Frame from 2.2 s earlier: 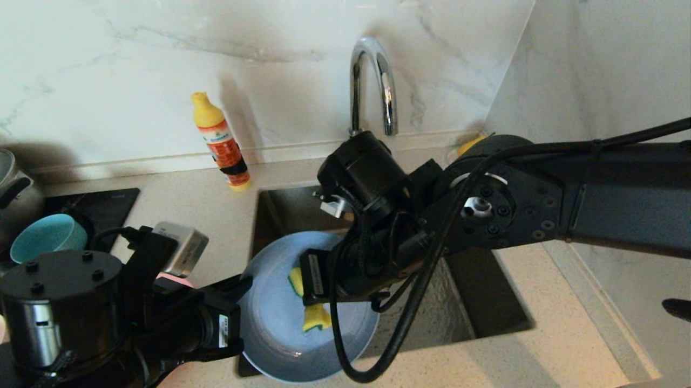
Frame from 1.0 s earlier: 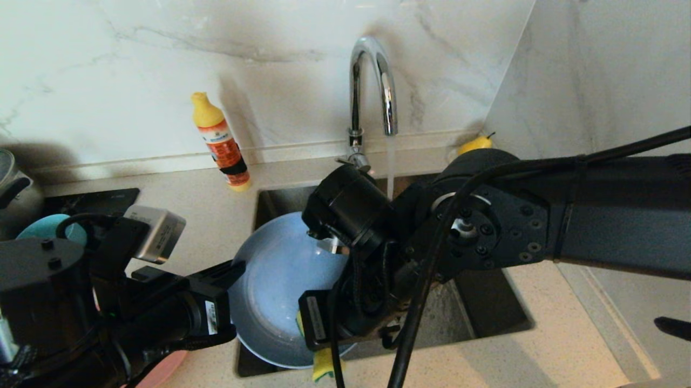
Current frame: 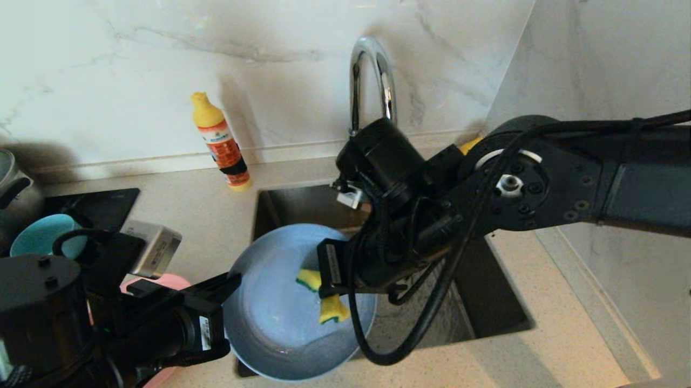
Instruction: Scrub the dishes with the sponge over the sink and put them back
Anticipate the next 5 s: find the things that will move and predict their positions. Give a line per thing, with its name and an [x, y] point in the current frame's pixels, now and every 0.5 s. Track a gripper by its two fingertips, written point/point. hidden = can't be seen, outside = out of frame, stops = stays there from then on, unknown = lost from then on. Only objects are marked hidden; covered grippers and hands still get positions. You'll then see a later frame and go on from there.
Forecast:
blue plate: [300, 302] [305, 288] [310, 249] [335, 239] [361, 230] [383, 237] [387, 246] [343, 235] [293, 220] [264, 213] [254, 213]
yellow and green sponge: [324, 295] [374, 270] [450, 240] [524, 255] [597, 269] [599, 278] [597, 285] [589, 293] [580, 301] [572, 309] [567, 312]
robot's left gripper: [234, 278]/[235, 278] [238, 268]/[239, 268] [251, 233]/[252, 233] [291, 223]/[292, 223] [318, 220]/[319, 220] [341, 223]/[341, 223] [345, 232]/[345, 232] [313, 227]/[314, 227] [241, 206]/[241, 206] [211, 199]/[212, 199] [206, 204]/[207, 205]
robot's right gripper: [326, 291]/[327, 291] [372, 271]/[373, 271] [450, 236]/[451, 237] [544, 255]/[545, 256] [585, 267]/[585, 268] [588, 277]/[588, 278] [586, 284]/[586, 284] [579, 286]/[579, 286] [569, 301]/[570, 301] [564, 309]/[565, 309] [555, 308]/[556, 309]

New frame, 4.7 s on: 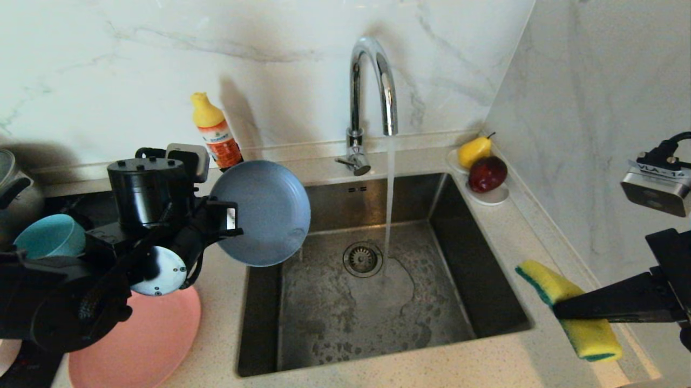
blue plate: [259, 213] [249, 213] [206, 222] [161, 231] [135, 238] [152, 235] [156, 232] stops
yellow and green sponge: [569, 310] [565, 313] [557, 313] [549, 312] [542, 313] [540, 315] [540, 315] [538, 315] [544, 317] [562, 330] [566, 339]
robot's left gripper: [209, 201]/[210, 201] [198, 201]/[199, 201] [149, 210]/[150, 210] [67, 238]/[68, 238] [72, 256]/[73, 255] [102, 248]/[103, 247] [106, 250]/[107, 250] [99, 259]/[115, 244] [73, 261]/[103, 238] [65, 347]/[66, 346] [49, 353]/[77, 341]
robot's right gripper: [560, 308]/[561, 309] [557, 312]/[557, 312] [555, 318]/[556, 318] [547, 317]/[548, 317] [534, 310]/[535, 310] [533, 315]/[534, 315] [533, 314]/[533, 315] [532, 313]/[533, 314] [535, 315]/[536, 315] [555, 328]/[555, 328] [557, 338]/[557, 339]

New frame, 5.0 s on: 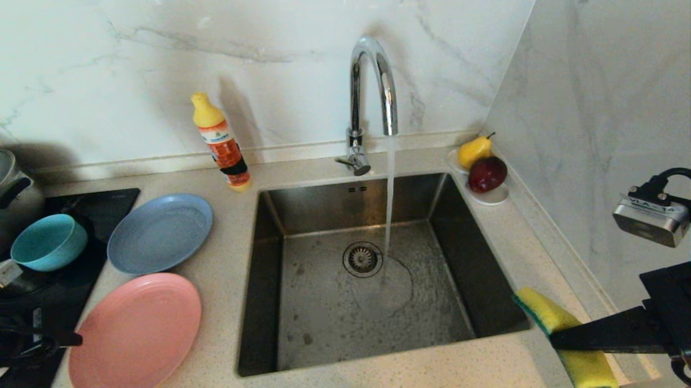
pink plate: [135, 334] [135, 334] [135, 334] [135, 334] [136, 336] [138, 342] [140, 341] [174, 304] [256, 253] [327, 234] [371, 231]
yellow and green sponge: [566, 339] [553, 339] [547, 337] [539, 335] [533, 333] [531, 333] [530, 330] [532, 333] [542, 332] [551, 331] [561, 330]
robot's left gripper: [49, 353]/[77, 341] [49, 361]/[97, 335] [70, 365]/[116, 331] [73, 365]/[120, 330] [84, 362]/[99, 353] [78, 373]/[80, 372] [65, 366]/[66, 365] [94, 322]/[94, 321] [193, 260]/[194, 260] [277, 242]/[277, 242] [322, 236]/[323, 236]
robot's right gripper: [557, 338]/[557, 339] [543, 336]/[544, 336] [539, 336]/[540, 336] [534, 339]/[535, 340] [523, 329]/[524, 330] [523, 332]/[523, 333] [523, 329]/[524, 330] [524, 332]/[525, 333] [535, 331]/[535, 331] [544, 329]/[544, 330] [550, 327]/[551, 327]

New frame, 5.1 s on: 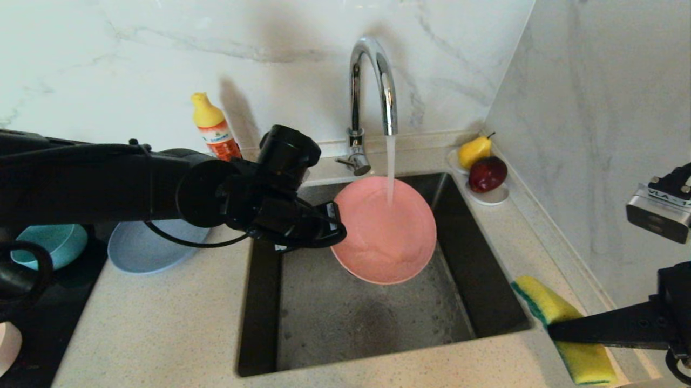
pink plate: [381, 231] [383, 244] [317, 231] [273, 225] [273, 217] [281, 229] [288, 250] [295, 270] [305, 288] [316, 306] [321, 324]
yellow and green sponge: [564, 330] [566, 335] [549, 336] [544, 337] [539, 336] [486, 347] [416, 364] [347, 379] [303, 379] [310, 365] [328, 338]
robot's left gripper: [331, 238]/[332, 238] [339, 250]/[340, 250] [267, 235]/[267, 235] [217, 226]/[218, 226] [216, 219]/[217, 219] [216, 242]/[217, 242] [216, 259]/[217, 260] [229, 260]/[230, 260] [241, 273]/[242, 273] [253, 284]/[253, 284] [258, 298]/[259, 299]
robot's right gripper: [555, 329]/[555, 329] [557, 333]/[557, 333] [539, 333]/[539, 333] [535, 335]/[536, 335] [532, 332]/[533, 333] [494, 334]/[495, 334] [414, 361]/[415, 361] [344, 384]/[345, 384] [304, 383]/[305, 383] [310, 367]/[311, 367] [327, 333]/[329, 333]

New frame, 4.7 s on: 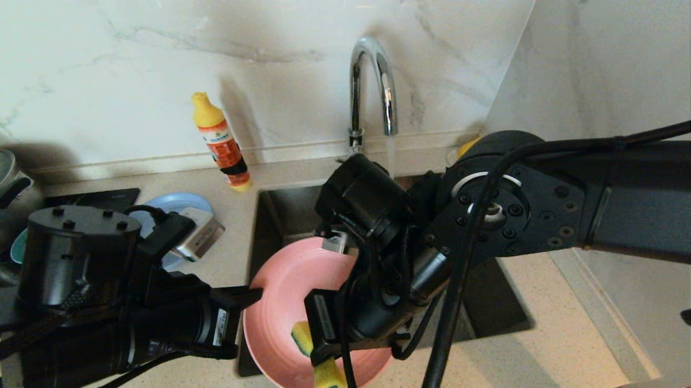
pink plate: [318, 316] [323, 328] [320, 327] [319, 330] [318, 330] [318, 322] [315, 335] [311, 349] [308, 354] stops
yellow and green sponge: [318, 357] [333, 328] [327, 321] [290, 361] [306, 378] [335, 372] [347, 331] [334, 320] [311, 338] [290, 367] [294, 383]
robot's left gripper: [257, 293]/[257, 293] [257, 302]/[258, 302] [253, 302]/[254, 302] [252, 304]/[253, 304] [252, 305]/[253, 305] [252, 303]/[252, 304] [252, 306]/[253, 306] [252, 310]/[253, 310] [248, 315]/[249, 316] stops
robot's right gripper: [317, 355]/[319, 355] [331, 326]/[332, 326] [326, 319]/[327, 320] [291, 360]/[292, 360] outside [337, 377]/[339, 377] [355, 314]/[356, 314] [332, 317]/[333, 317] [309, 334]/[310, 334] [293, 362]/[294, 362] outside

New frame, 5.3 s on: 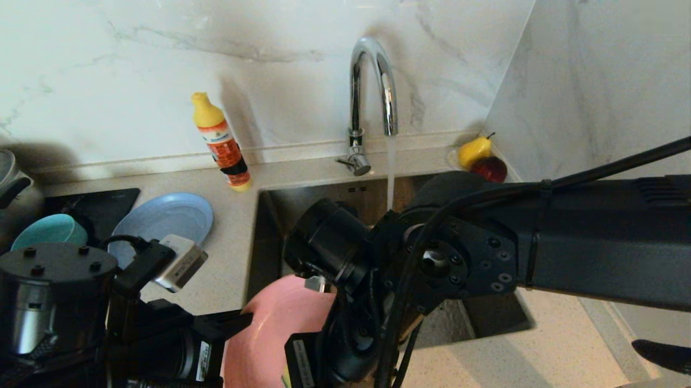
pink plate: [307, 357] [308, 352] [316, 338] [342, 299] [369, 273] [391, 262] [395, 262] [356, 259] [325, 250] [293, 241] [270, 234]
yellow and green sponge: [303, 387] [337, 360] [370, 309] [463, 237] [547, 221] [597, 237] [600, 251] [589, 272] [578, 284] [568, 295] [560, 304]
robot's left gripper: [247, 317]/[248, 317] [247, 317]/[248, 317] [249, 315]/[250, 315] [285, 274]/[286, 274] [320, 252]/[320, 252] [341, 245]/[342, 245] [357, 245]/[357, 245] [304, 245]/[305, 245] [238, 230]/[238, 230] [226, 212]/[227, 212] [215, 221]/[216, 221]
robot's right gripper: outside [342, 357]/[344, 357] [363, 314]/[364, 314] [452, 231]/[453, 231] [559, 214]/[559, 215] [589, 237]/[590, 238] [589, 248]/[590, 249] [574, 273]/[574, 273] [554, 287]/[555, 287] [553, 297]/[554, 298] [553, 304]/[554, 305]

